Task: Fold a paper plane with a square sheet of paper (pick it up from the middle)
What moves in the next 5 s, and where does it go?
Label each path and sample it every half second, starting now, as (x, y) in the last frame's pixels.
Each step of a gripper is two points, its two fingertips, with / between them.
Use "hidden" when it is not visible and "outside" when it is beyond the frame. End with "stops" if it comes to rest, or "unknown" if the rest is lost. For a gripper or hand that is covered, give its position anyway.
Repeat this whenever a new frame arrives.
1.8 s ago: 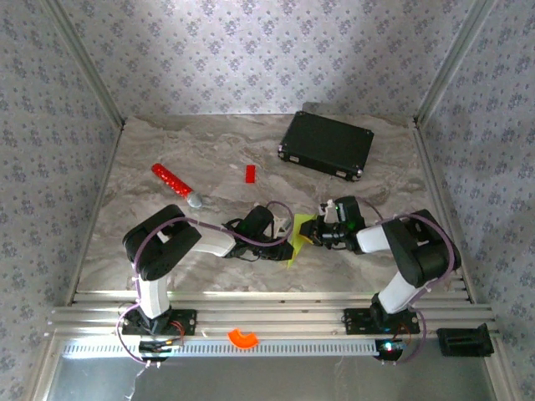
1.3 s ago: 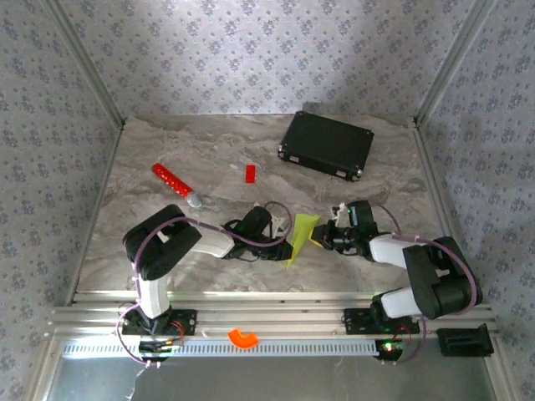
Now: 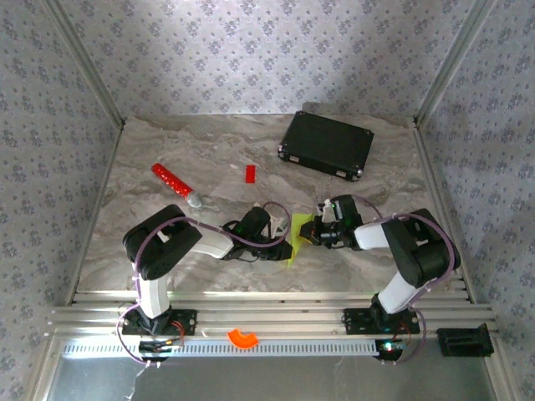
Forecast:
robot's left gripper: (293, 254)/(293, 254) (290, 258)/(292, 258) (286, 262)/(291, 263) (290, 243)/(291, 243) (301, 245)/(301, 245) (298, 250)/(298, 250) (294, 256)/(294, 256) (281, 270)/(281, 270) (300, 249)/(300, 249) (290, 266)/(290, 266) (279, 268)/(279, 268)

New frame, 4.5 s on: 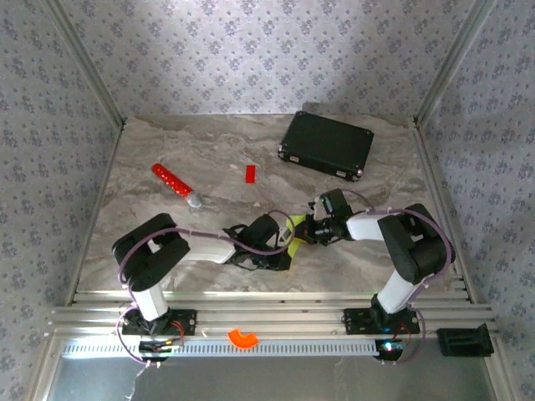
robot's left gripper: (290, 266)/(290, 266) (279, 267)/(279, 267) (293, 245)/(293, 245) (290, 250)/(290, 250) (283, 254)/(283, 254) (283, 254)/(283, 254) (283, 254)/(283, 255) (283, 254)/(283, 254) (283, 255)/(283, 255) (282, 255)/(282, 255) (294, 241)/(294, 241)
robot's right gripper: (294, 236)/(294, 237) (294, 237)/(295, 237) (295, 237)/(295, 237) (301, 235)/(301, 235) (292, 243)/(292, 243) (301, 237)/(301, 237) (297, 227)/(297, 227) (310, 227)/(310, 227) (308, 215)/(308, 216) (299, 233)/(299, 233) (299, 233)/(299, 233)

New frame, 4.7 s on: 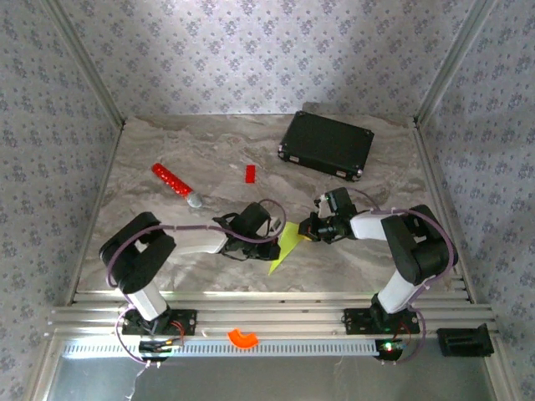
robot's left gripper: (278, 255)/(278, 255) (299, 245)/(299, 245) (284, 260)/(284, 260) (268, 267)/(268, 267) (282, 249)/(283, 249) (280, 250)/(280, 250) (280, 250)/(281, 250) (280, 250)/(281, 250) (283, 254)/(283, 254) (275, 270)/(275, 270) (270, 259)/(270, 259)
robot's right gripper: (299, 233)/(299, 233) (299, 233)/(299, 233) (299, 233)/(300, 233) (299, 233)/(299, 233) (299, 233)/(299, 233) (291, 232)/(291, 232) (312, 228)/(312, 228) (295, 235)/(296, 236) stops

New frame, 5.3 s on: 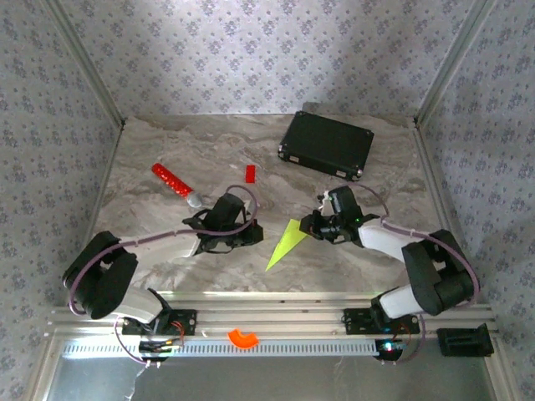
robot's left gripper: (262, 235)/(263, 235) (262, 231)/(265, 230) (266, 228)/(270, 227) (269, 229)/(274, 227) (276, 233)/(281, 232) (283, 237)/(288, 236) (287, 237)/(287, 237) (283, 230)/(284, 230) (282, 232)/(283, 232) (277, 231)/(284, 232) (277, 241)/(286, 242)
robot's right gripper: (299, 228)/(301, 229) (308, 235)/(313, 239) (308, 238)/(315, 242) (307, 243)/(310, 246) (300, 241)/(302, 242) (301, 244)/(302, 244) (300, 240)/(304, 243) (298, 225)/(306, 233) (289, 230)/(297, 236) (292, 236)/(293, 236) (292, 235)/(293, 236)

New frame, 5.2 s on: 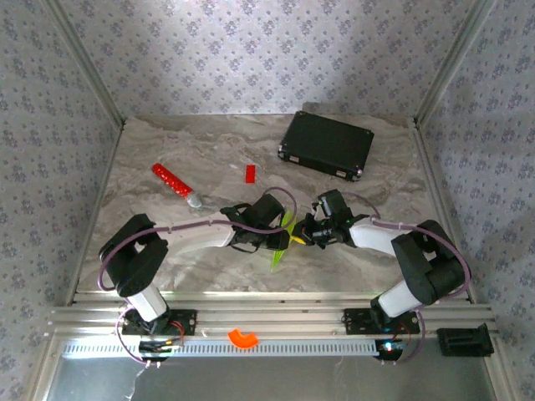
lime green folded paper: (282, 236) (282, 236) (282, 237) (282, 237) (282, 237) (280, 235) (268, 227) (264, 227) stops
robot's left gripper: (276, 241)/(285, 242) (277, 242)/(286, 243) (278, 242)/(286, 244) (278, 244)/(282, 245) (277, 246)/(282, 247) (279, 246)/(279, 246) (266, 235)/(267, 235) (261, 236)/(262, 236) (262, 237)/(262, 237) (259, 239)/(262, 239) (256, 240)/(265, 240)
robot's right gripper: (292, 235)/(293, 236) (292, 235)/(293, 236) (292, 235)/(293, 236) (292, 235)/(293, 236) (292, 236)/(293, 237) (293, 233)/(296, 237) (307, 229)/(314, 236) (308, 231)/(316, 239) stops

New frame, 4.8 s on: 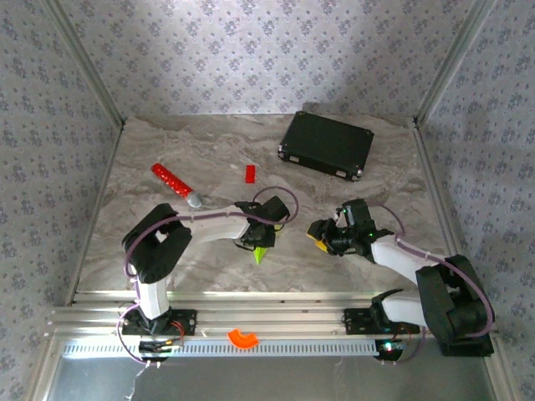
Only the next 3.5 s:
robot's left gripper: (257, 239)/(263, 240) (255, 240)/(267, 240) (254, 237)/(267, 237) (239, 220)/(260, 219) (142, 207)/(171, 193) (139, 200)/(169, 193) stops
robot's right gripper: (308, 233)/(316, 241) (308, 232)/(316, 240) (310, 230)/(319, 239) (329, 206)/(343, 214) (363, 195)/(387, 199) (356, 196)/(383, 197) (356, 191)/(385, 192) (357, 191)/(385, 192)

